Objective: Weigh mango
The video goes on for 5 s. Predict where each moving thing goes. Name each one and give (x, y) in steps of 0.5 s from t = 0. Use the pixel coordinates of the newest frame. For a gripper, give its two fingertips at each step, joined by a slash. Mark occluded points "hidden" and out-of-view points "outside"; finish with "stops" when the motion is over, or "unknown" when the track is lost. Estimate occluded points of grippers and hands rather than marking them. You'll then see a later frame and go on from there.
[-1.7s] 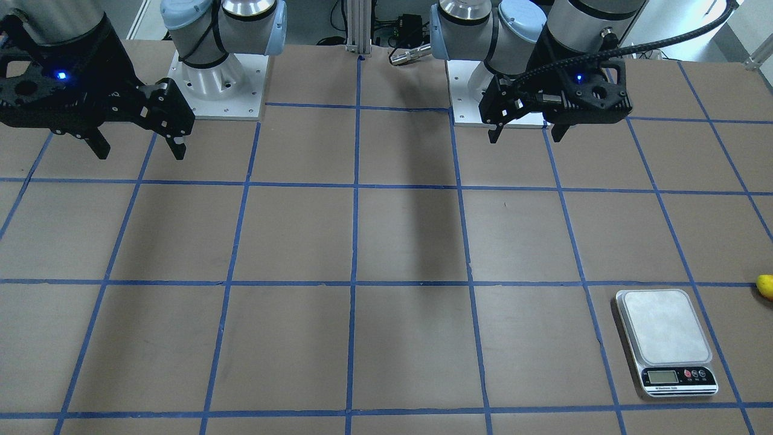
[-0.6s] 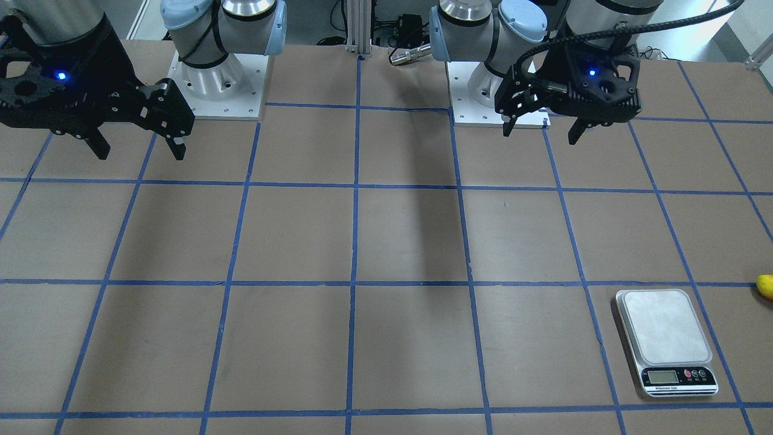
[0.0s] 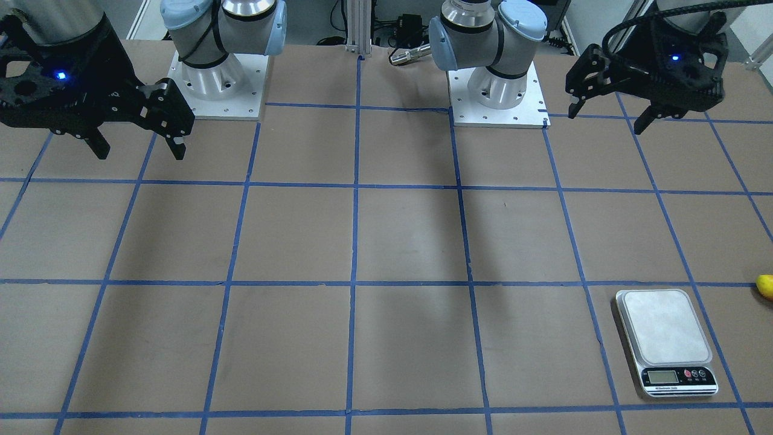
robot's left gripper: (633, 130)/(573, 115) (718, 128)/(662, 105) outside/(739, 133) outside outside outside outside outside outside/(772, 277) outside/(769, 281) outside

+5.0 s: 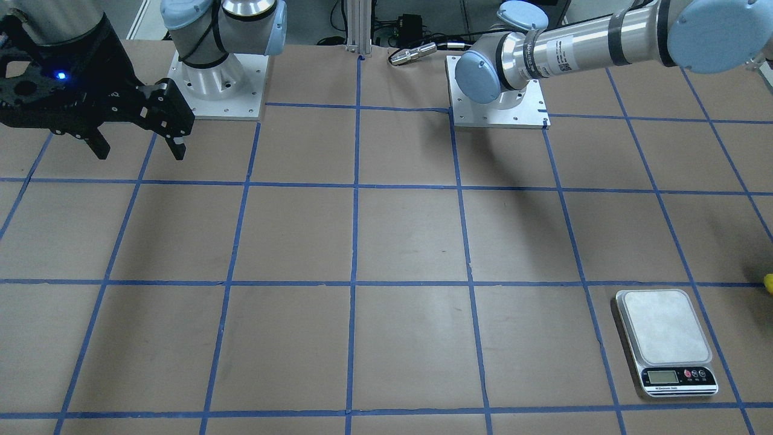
red and yellow mango: (772, 285) (772, 293) (769, 301) (724, 314) (693, 323) (687, 325) (680, 326) stops
robot's left gripper: outside outside (769, 325)/(756, 297) (713, 341)/(701, 312) (681, 344)/(670, 315) (671, 347)/(660, 319) (680, 352)/(663, 309) (693, 329)/(674, 282) (697, 261)/(677, 213) (695, 188)/(666, 140) (677, 158)/(637, 117)

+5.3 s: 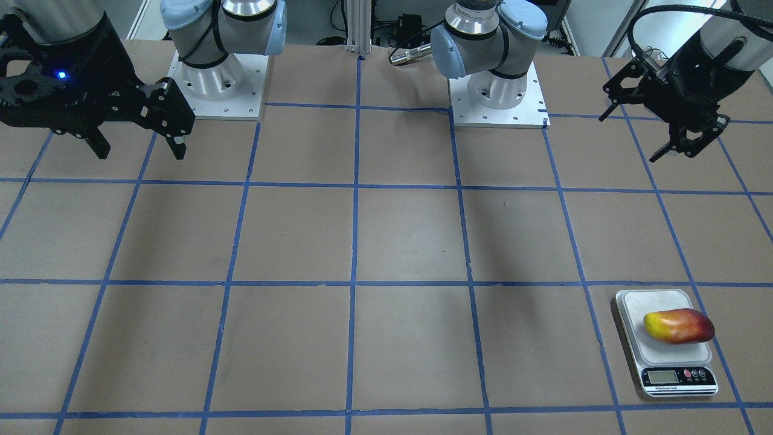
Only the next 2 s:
robot's left gripper: (649, 157)/(604, 120) (593, 154)/(538, 129) (554, 143)/(497, 130) (543, 144)/(485, 142) (546, 147)/(488, 145)

